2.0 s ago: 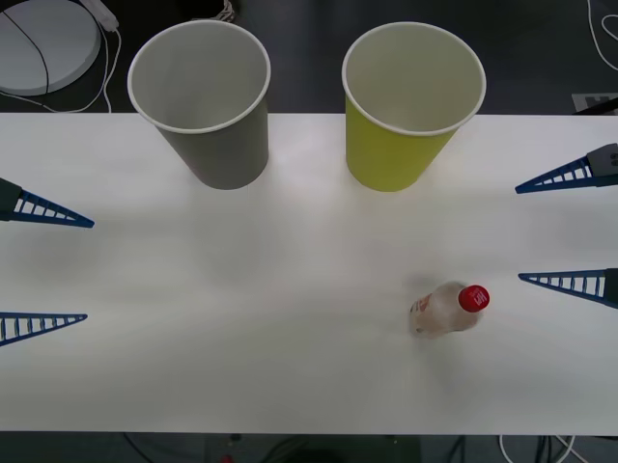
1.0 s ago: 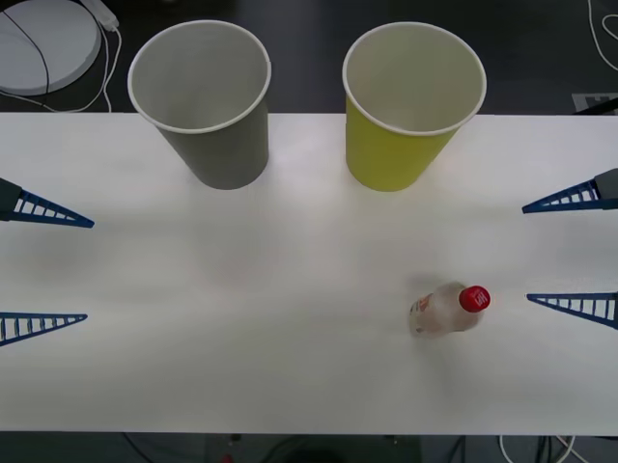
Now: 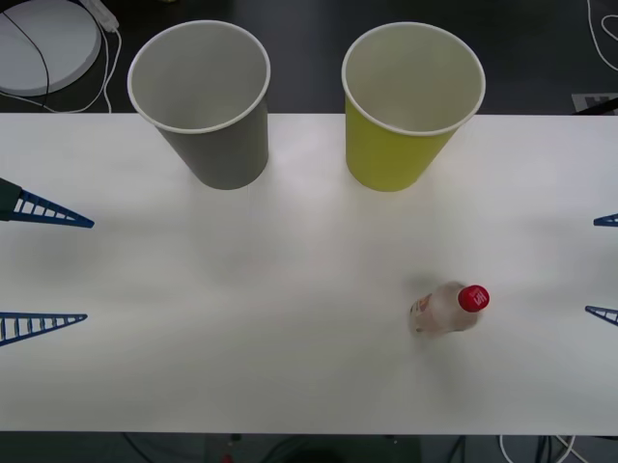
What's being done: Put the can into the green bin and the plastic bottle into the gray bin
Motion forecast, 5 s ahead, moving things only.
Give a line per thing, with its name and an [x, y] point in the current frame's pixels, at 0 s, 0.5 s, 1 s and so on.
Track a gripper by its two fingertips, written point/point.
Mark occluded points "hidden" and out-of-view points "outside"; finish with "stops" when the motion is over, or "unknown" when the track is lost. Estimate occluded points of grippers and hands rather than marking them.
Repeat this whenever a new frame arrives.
plastic bottle with red cap: [448, 310] [448, 310] [448, 310] [448, 310] [448, 310] [448, 310] [448, 310] [449, 311] [451, 313] [452, 314] [461, 314]
robot's right gripper: [589, 307]/[596, 226] [592, 320]/[605, 244] [574, 337]/[590, 264] [540, 350]/[555, 278] [513, 348]/[528, 278] [477, 346]/[490, 278] [453, 346]/[465, 277] [440, 346]/[450, 276] [436, 339]/[444, 282] [439, 318]/[441, 302] [442, 319]/[444, 303]

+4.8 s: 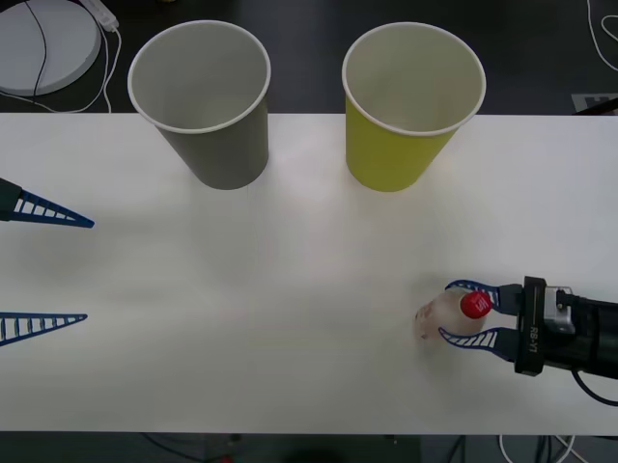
plastic bottle with red cap: [452, 314] [474, 313] [503, 307] [537, 291] [561, 267] [574, 239] [569, 206] [537, 165] [505, 123] [440, 88] [368, 57]
robot's right gripper: [439, 319]/[441, 303] [454, 317]/[456, 300] [488, 310]/[490, 292] [522, 290]/[526, 272] [552, 262]/[556, 244] [576, 231]/[579, 212] [568, 190]/[570, 171] [537, 148]/[540, 129] [480, 98]/[485, 82] [422, 58]/[426, 44] [324, 22]/[331, 11]

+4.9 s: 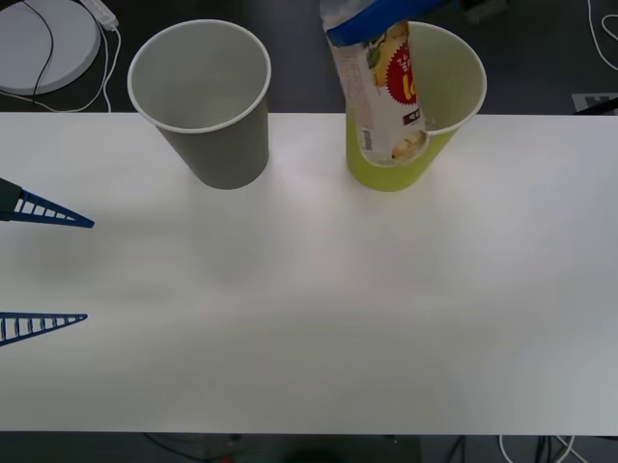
plastic bottle with red cap: [374, 60] [327, 38] [281, 20] [237, 14] [207, 15] [193, 17] [187, 31] [197, 75] [204, 96] [211, 94] [211, 94]
robot's right gripper: [336, 28]/[343, 16] outside outside outside outside outside outside outside outside outside outside

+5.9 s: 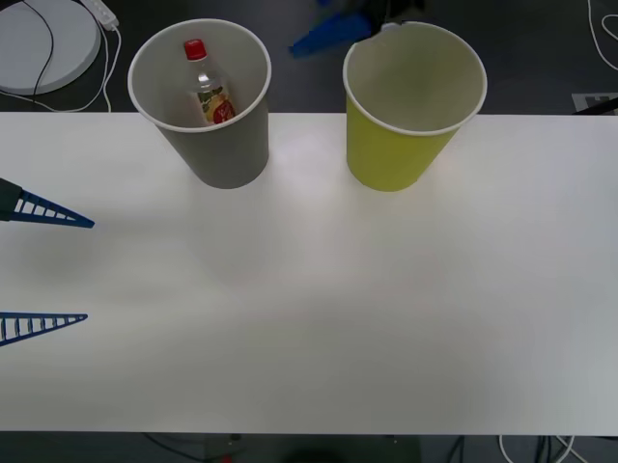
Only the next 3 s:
robot's right gripper: [296, 50]/[320, 2] [363, 105]/[368, 44] [419, 167]/[414, 92] [461, 219]/[455, 134] [508, 275]/[494, 182] [533, 315]/[516, 218] [536, 318]/[520, 223]

